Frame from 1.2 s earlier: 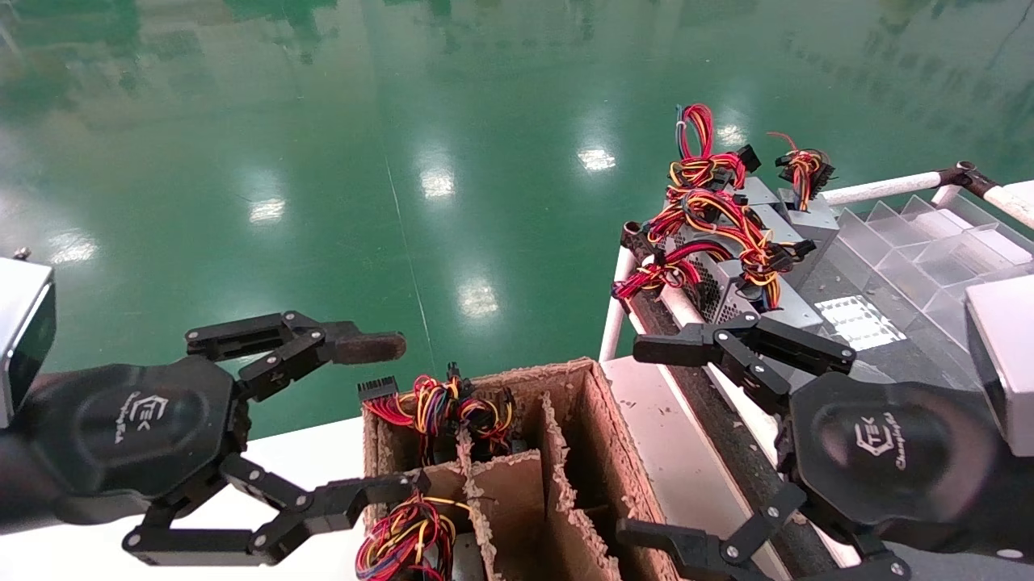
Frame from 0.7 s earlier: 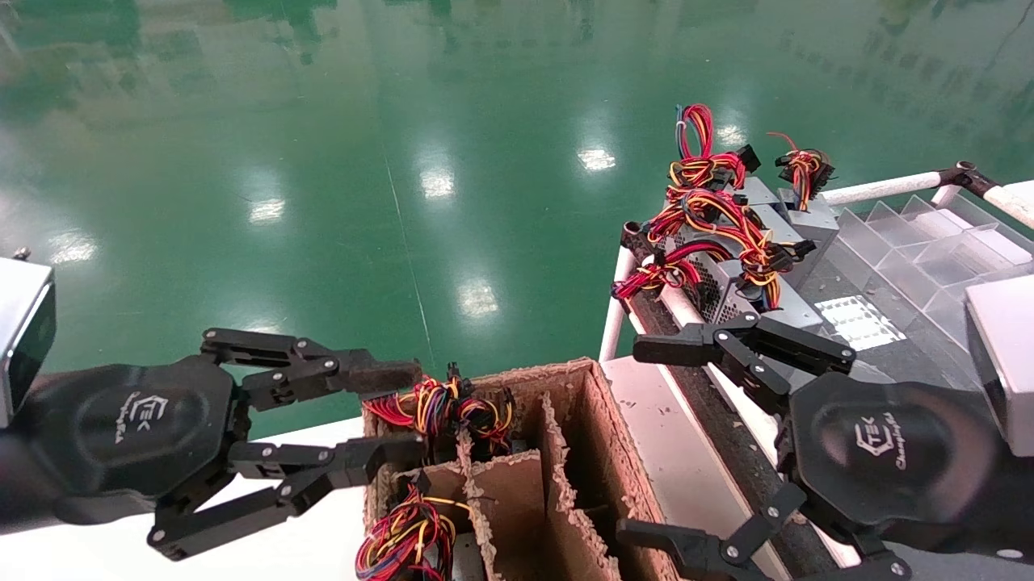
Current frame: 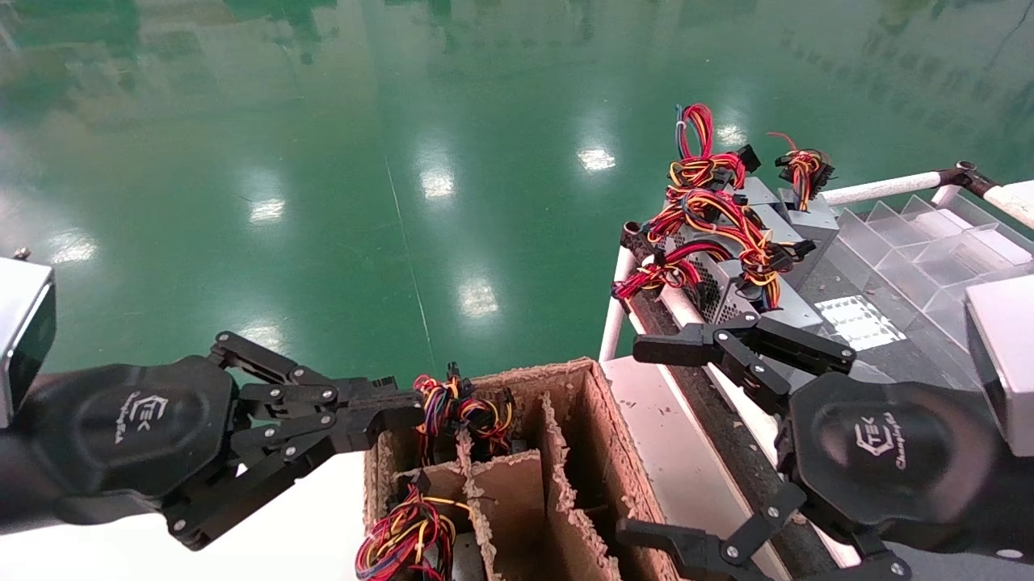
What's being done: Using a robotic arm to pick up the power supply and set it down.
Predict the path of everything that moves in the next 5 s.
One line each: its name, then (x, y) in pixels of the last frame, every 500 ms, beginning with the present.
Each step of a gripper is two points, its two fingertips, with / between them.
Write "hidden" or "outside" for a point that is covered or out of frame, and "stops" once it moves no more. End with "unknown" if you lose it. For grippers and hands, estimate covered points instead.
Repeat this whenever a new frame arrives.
grey power supply with coloured cables: (427, 554) (427, 554) (427, 554) (427, 554) (427, 554) (427, 554) (427, 554) (428, 548) (432, 515) (453, 438) (557, 303)
robot's left gripper: (425, 417)/(425, 400) (425, 416)/(425, 401) (421, 440)/(421, 379) (405, 482)/(406, 348) (391, 505)/(394, 335) stops
robot's right gripper: (623, 528)/(632, 382) (585, 529)/(600, 400) (526, 576)/(544, 445) outside/(431, 528) outside/(390, 518) outside/(391, 517) outside/(382, 529) (369, 558)/(374, 534) (378, 462)/(381, 452) (421, 316)/(425, 307) (546, 134)/(551, 126)

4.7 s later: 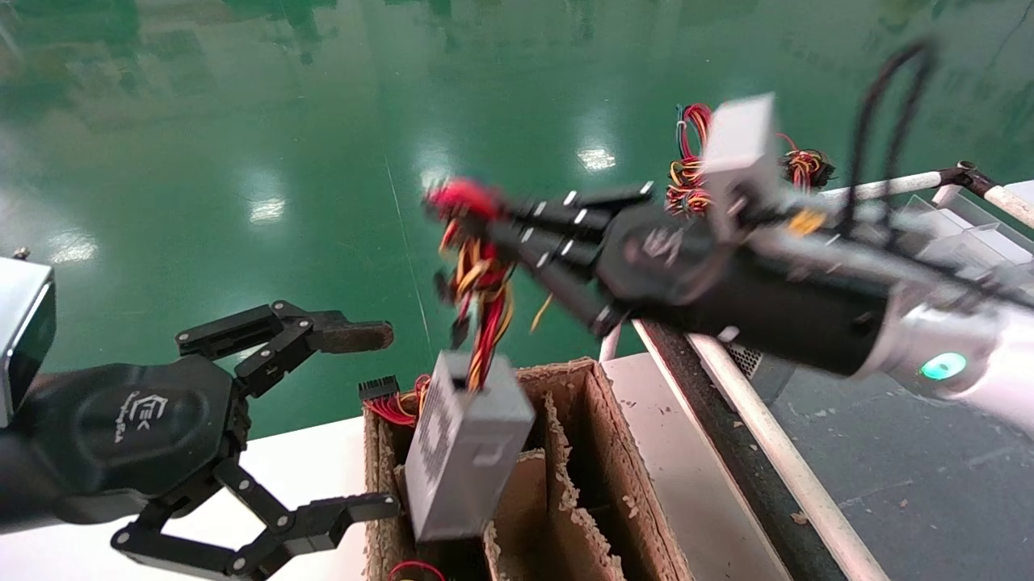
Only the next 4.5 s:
grey power supply with coloured cables: (469, 399) (635, 220) (777, 268) (906, 316) (924, 324) (868, 304) (811, 285) (798, 285) (797, 290) (795, 295)
robot's right gripper: (465, 233)/(470, 225) (636, 78)/(641, 71) (863, 30)/(869, 23) outside (985, 188)/(991, 183) (868, 185)/(872, 180) (793, 184)/(797, 180) (765, 196)/(770, 190) (777, 184)/(789, 170) (790, 134)/(823, 99)

